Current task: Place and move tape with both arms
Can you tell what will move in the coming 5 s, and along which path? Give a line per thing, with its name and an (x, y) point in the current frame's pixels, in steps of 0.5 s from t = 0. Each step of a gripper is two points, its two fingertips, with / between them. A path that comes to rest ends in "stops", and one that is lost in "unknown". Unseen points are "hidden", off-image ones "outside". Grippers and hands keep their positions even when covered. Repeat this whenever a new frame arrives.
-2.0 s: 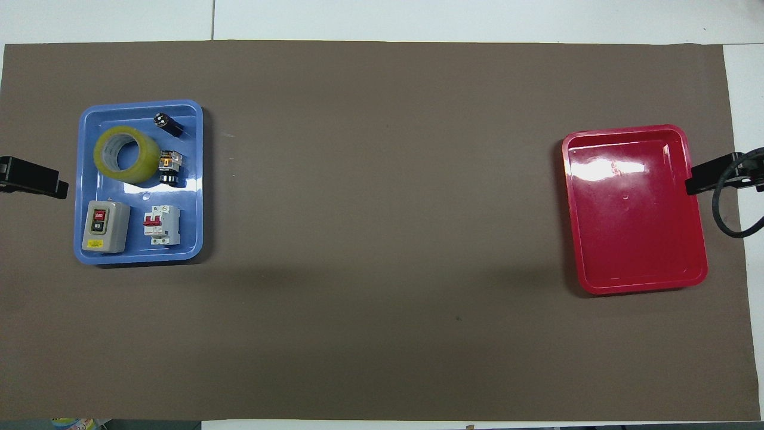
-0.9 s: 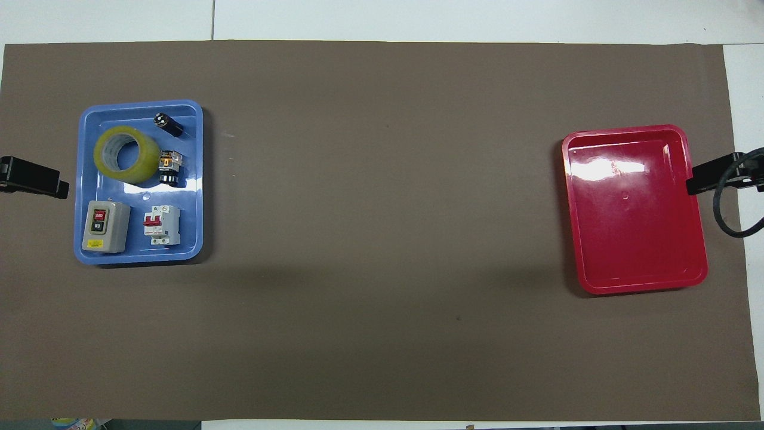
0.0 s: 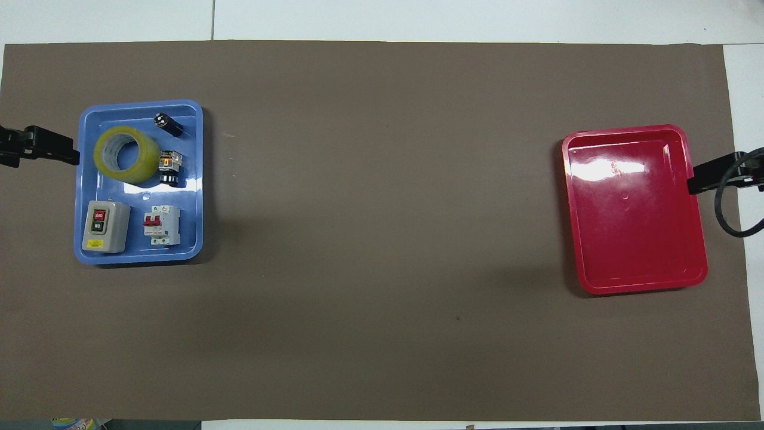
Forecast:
yellow tape roll: (127, 154) (127, 154) (127, 154) (127, 154) (127, 154) (120, 152) (97, 144) (161, 156) (281, 178) (370, 195) (389, 202)
robot's left gripper: (71, 156)/(14, 159) (104, 138)/(54, 143) (100, 148)/(56, 165) (116, 150)/(78, 170) (122, 153)/(87, 175) (121, 162)/(104, 173) (81, 145)/(71, 148) (118, 155)/(107, 156) (267, 177)/(256, 178) (352, 194)/(342, 195) (370, 201)/(360, 202)

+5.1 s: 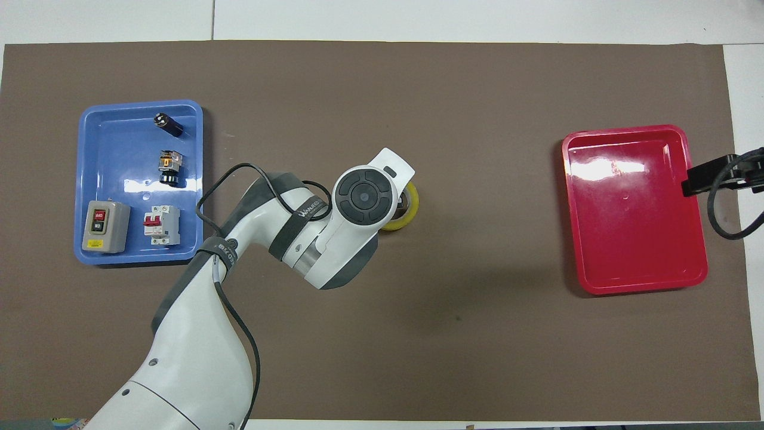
yellow tape roll: (392, 203) (393, 205) (393, 205) (393, 205) (393, 205) (411, 194) (500, 166) (619, 173) (629, 196) (628, 205) (627, 207)
robot's left gripper: (372, 202)/(362, 203) (385, 199)/(358, 202) (320, 198)/(271, 202) (198, 181)/(143, 186) (85, 181)/(20, 186) (40, 191)/outside (54, 192)/outside (67, 188)/(0, 190) stops
robot's right gripper: (754, 183)/(688, 187) (720, 173)/(656, 180) (552, 167)/(498, 172) (432, 196)/(389, 203) (432, 198)/(396, 203) (423, 200)/(414, 201) (536, 152)/(526, 154) (654, 165)/(644, 168) (664, 190)/(654, 193) (659, 195)/(643, 199) (709, 171)/(663, 186)

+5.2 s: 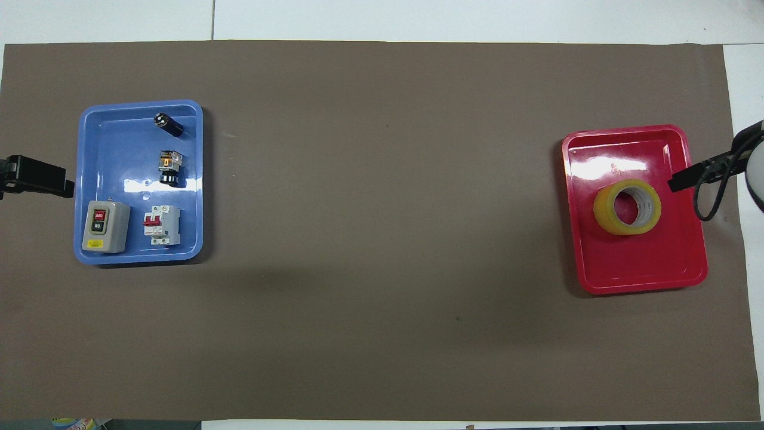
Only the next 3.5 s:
robot's right gripper: (728, 168)/(678, 183) outside/(733, 182) outside/(701, 213) (754, 206)/(688, 216) outside/(703, 205) outside/(704, 200) stops

